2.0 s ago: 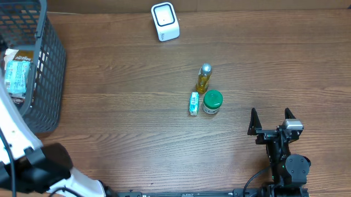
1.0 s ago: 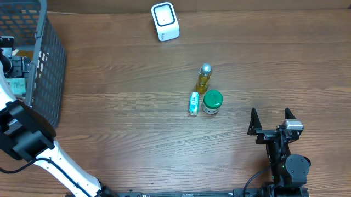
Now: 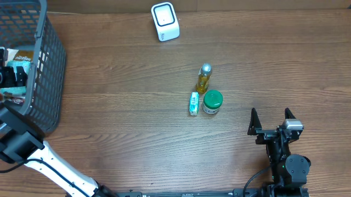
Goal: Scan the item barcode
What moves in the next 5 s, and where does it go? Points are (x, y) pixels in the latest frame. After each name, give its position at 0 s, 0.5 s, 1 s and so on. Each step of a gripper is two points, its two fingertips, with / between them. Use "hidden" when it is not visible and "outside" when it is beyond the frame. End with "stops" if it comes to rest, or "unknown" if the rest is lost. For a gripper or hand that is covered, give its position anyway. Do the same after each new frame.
beige and brown snack pouch: (19, 78) (19, 78) (19, 78) (17, 73) (12, 61) (23, 41) (90, 54) (157, 67) (167, 80) (176, 94) (173, 97)
flat teal packet: (16, 78) (17, 77) (18, 77) (15, 73) (7, 61) hidden hidden (152, 62) (169, 80) (179, 96) (176, 99)
robot's left gripper: (0, 80)/(27, 77) (11, 80)/(37, 79) (16, 82)/(35, 81) (19, 83)/(33, 81) (9, 74)/(23, 70) outside (70, 43)/(88, 39) (145, 68)/(160, 67) (157, 85)/(171, 82) (166, 97)/(179, 95) (163, 99)/(176, 98)

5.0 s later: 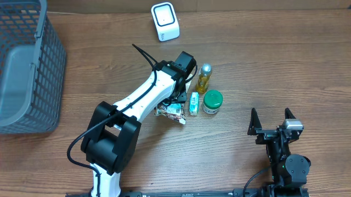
beige and brown snack pouch: (173, 97) (168, 102) (165, 102) (164, 102) (160, 100) (156, 101) (153, 103) (152, 103) (151, 103) (150, 103) (148, 105)
flat teal packet: (176, 99) (174, 105) (173, 106) (173, 104) (167, 99) (162, 98) (161, 101) (164, 101) (167, 102) stops
robot's left gripper: (163, 99)/(176, 98) (158, 101)/(179, 99) (162, 101)/(175, 100) (166, 98)/(170, 98) (159, 96)/(160, 96) (160, 97)/(162, 97) (154, 101)/(156, 101) (160, 104)/(163, 103) (156, 99)/(162, 98) (143, 109)/(149, 109) (140, 113)/(144, 113)

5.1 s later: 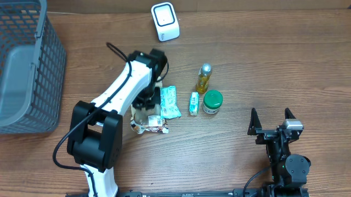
flat teal packet: (169, 102) (169, 102) (173, 103) (180, 105) stops
robot's left gripper: (141, 107)/(146, 107) (129, 98)/(129, 98) (142, 95)/(142, 95) (146, 85)/(146, 85) (146, 74)/(147, 74) (73, 52)/(85, 47) (37, 64)/(68, 47) stops

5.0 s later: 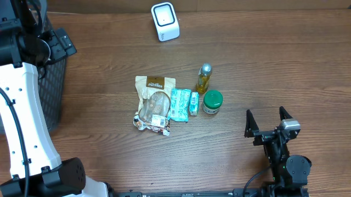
jar with green lid: (212, 102) (212, 102) (212, 102) (212, 102) (212, 102) (212, 102) (212, 102) (212, 102) (216, 106) (219, 109) (221, 111)
robot's right gripper: (249, 111)/(278, 108) (259, 103)/(292, 99) (245, 90)/(272, 93) (226, 96)/(246, 103) (211, 94)/(235, 104) (207, 93)/(230, 102) (206, 90)/(230, 100) (205, 98)/(225, 105) (208, 101)/(225, 107) (213, 110)/(228, 111) (209, 112)/(235, 112)

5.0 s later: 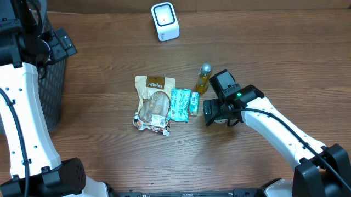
robot's right gripper: (209, 112)/(235, 112) (209, 109)/(235, 115) (215, 107)/(238, 115) (218, 109)/(235, 115) (216, 113)/(233, 115) (204, 115)/(227, 116) (203, 108)/(230, 110) (205, 112)/(232, 116) (204, 113)/(230, 117) (207, 115)/(232, 118) (215, 114)/(239, 119)

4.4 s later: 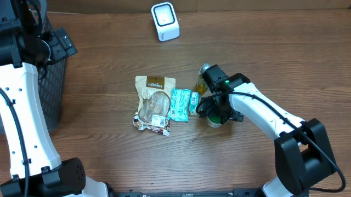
jar with green lid: (216, 115) (218, 115) (221, 114) (221, 114) (221, 114) (221, 114) (221, 114) (221, 114) (221, 115) (222, 116) (224, 112)
robot's right gripper: (206, 115)/(232, 118) (214, 115)/(238, 119) (213, 113)/(239, 119) (213, 115)/(238, 120) (213, 115)/(236, 120) (213, 114)/(235, 119) (212, 115)/(233, 120) (213, 115)/(232, 120) (213, 115)/(232, 120) (214, 116)/(232, 120) (222, 115)/(238, 119)

